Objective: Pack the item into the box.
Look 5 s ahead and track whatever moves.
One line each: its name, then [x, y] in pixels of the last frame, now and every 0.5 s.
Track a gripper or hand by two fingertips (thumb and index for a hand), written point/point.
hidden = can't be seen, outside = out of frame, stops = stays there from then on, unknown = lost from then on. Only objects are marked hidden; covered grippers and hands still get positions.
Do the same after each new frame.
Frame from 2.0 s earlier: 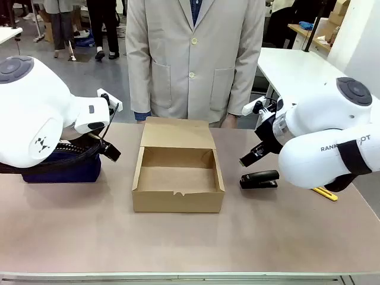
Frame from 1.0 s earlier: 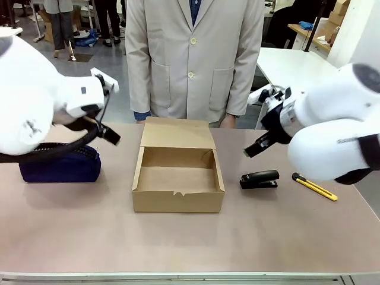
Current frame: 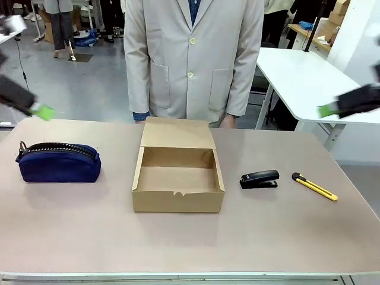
hand on the left: [148, 134]/[144, 141] [154, 129]/[147, 137] [128, 111]/[111, 119] [108, 105]/[83, 116] [105, 111]/[79, 125] [106, 111]/[79, 125] [107, 111]/[81, 125] [108, 111]/[82, 126] [108, 111]/[83, 126] [109, 113]/[84, 127] [110, 114]/[85, 129]
robot's left gripper: [51, 116]/[35, 110] outside outside outside outside outside [20, 147]/[34, 130] [10, 145]/[29, 117] [14, 153]/[34, 128] [38, 160]/[55, 139] [50, 161]/[65, 141]
robot's right gripper: [336, 116]/[318, 114] outside outside outside stops

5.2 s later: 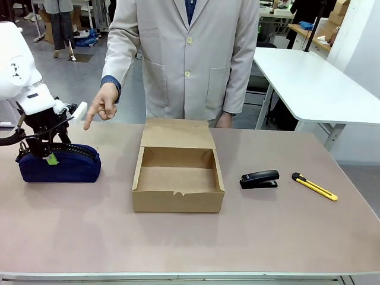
blue zippered pencil case: [59, 163] [59, 164] [59, 165] [54, 165] [36, 153] [27, 130] [57, 123] [161, 137] [186, 146] [183, 153] [180, 163]
hand on the left: [110, 115]/[85, 129] [109, 116]/[86, 131] [109, 117]/[86, 133] [112, 118]/[88, 133] [122, 115]/[102, 129] [150, 122]/[141, 130] [145, 131]/[140, 139] outside outside outside outside
hand on the right: [215, 131]/[219, 138] [216, 132]/[220, 139] [217, 133]/[222, 140] [222, 134]/[226, 141] [227, 134]/[231, 141] [227, 134]/[231, 141] [217, 130]/[221, 138] [216, 131]/[220, 139] [217, 132]/[221, 140] [223, 134]/[227, 141] [229, 136]/[233, 143]
robot's left gripper: [52, 162]/[66, 143] [59, 160]/[62, 156] [58, 160]/[58, 160] [55, 163]/[57, 161] [31, 144]/[33, 142] [22, 115]/[24, 113] [51, 119]/[52, 117] [185, 135]/[185, 132] [177, 132]/[177, 130] [185, 149]/[185, 146] [181, 160]/[181, 158]

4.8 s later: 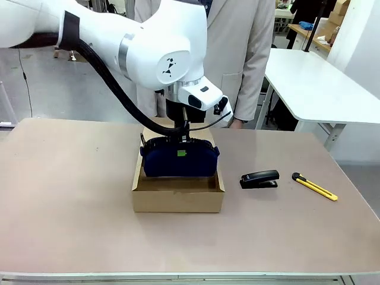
blue zippered pencil case: [180, 158] [180, 172] [180, 173] [179, 179] stops
hand on the left: outside outside outside outside outside outside outside outside outside [163, 53]/[160, 63] [153, 12]/[144, 13]
hand on the right: [228, 135]/[232, 142] [230, 136]/[234, 143] [229, 135]/[232, 142] [226, 135]/[230, 142] [224, 134]/[229, 141] [223, 133]/[227, 141] [222, 133]/[226, 141] [221, 132]/[226, 140] [219, 130]/[224, 138] [236, 62]/[237, 74] [227, 12]/[238, 14]
robot's left gripper: [181, 154]/[181, 152] [181, 166]/[181, 164] [182, 171]/[180, 157] [182, 168]/[180, 151] [177, 159]/[174, 139] [68, 110]/[73, 106] outside stops

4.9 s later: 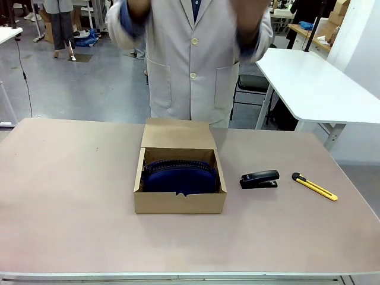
hand on the left: [151, 0]/[142, 0] [162, 59]/[151, 66] [173, 118]/[159, 132] [178, 128]/[167, 144] [166, 120]/[159, 132] outside [150, 129]/[145, 137] outside outside outside outside
hand on the right: [230, 0]/[241, 0] [212, 60]/[225, 68] [194, 120]/[209, 136] [188, 129]/[201, 148] [213, 124]/[219, 136] [224, 127]/[228, 135] [226, 128]/[230, 136] [230, 129]/[234, 137] outside outside outside
robot's left gripper: outside outside outside [50, 119]/[67, 142] [75, 121]/[88, 143] [106, 120]/[111, 140] [135, 124]/[134, 141] [139, 124]/[137, 141] [150, 125]/[147, 141] [157, 126]/[155, 140] [159, 131]/[159, 137]
robot's right gripper: outside outside outside [356, 132]/[360, 105] [303, 137]/[300, 113] [276, 144]/[272, 120] [235, 147]/[228, 126] [230, 149]/[222, 130] [214, 147]/[207, 128] [208, 146]/[203, 128] [203, 142]/[201, 133]

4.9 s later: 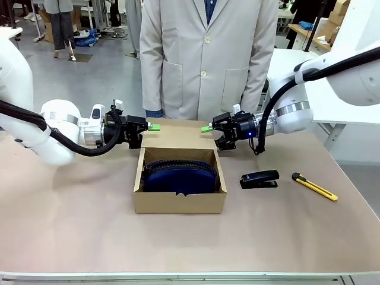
cardboard box with hinged lid: [179, 168] [179, 168] [179, 166] [179, 154] [179, 154] [179, 153] [180, 151] [180, 154] [180, 156] [180, 158] [180, 160]
robot's left gripper: [159, 130]/[158, 138] [159, 131]/[159, 137] [159, 127]/[158, 133] [158, 116]/[158, 121] [157, 117]/[157, 122] [158, 117]/[158, 122] [155, 113]/[156, 115] [152, 114]/[153, 113] [153, 117]/[154, 113] [153, 130]/[155, 123] [154, 130]/[156, 124]
robot's right gripper: [204, 143]/[201, 133] [203, 141]/[201, 133] [203, 139]/[202, 130] [208, 128]/[206, 120] [208, 127]/[206, 120] [207, 128]/[205, 121] [206, 117]/[205, 112] [207, 112]/[207, 109] [206, 115]/[207, 114] [208, 118]/[208, 120] [206, 122]/[207, 124]

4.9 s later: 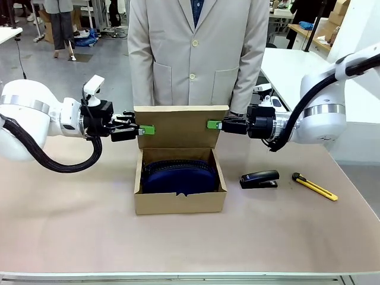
cardboard box with hinged lid: [180, 160] [180, 162] [180, 164] [180, 166] [180, 170] [180, 175] [180, 178] stops
hand on the right: [223, 131]/[227, 138] [224, 131]/[228, 139] [225, 132]/[229, 139] outside outside outside outside outside [218, 133]/[222, 140] [215, 131]/[219, 139] [214, 129]/[219, 137]
robot's left gripper: [154, 130]/[156, 123] [154, 132]/[156, 124] [150, 122]/[151, 113] [149, 125]/[151, 115] [144, 141]/[150, 121] [131, 149]/[142, 124] [97, 144]/[108, 117] [140, 133]/[143, 111] [156, 168]/[161, 146] [156, 175]/[162, 152] [141, 147]/[148, 122]
robot's right gripper: [206, 122]/[207, 124] [205, 123]/[207, 126] [206, 129]/[208, 136] [207, 133]/[209, 141] [208, 128]/[213, 141] [223, 130]/[231, 149] [250, 119]/[256, 133] [211, 125]/[213, 137] [202, 151]/[206, 167] [204, 160]/[210, 177] [222, 140]/[230, 156]

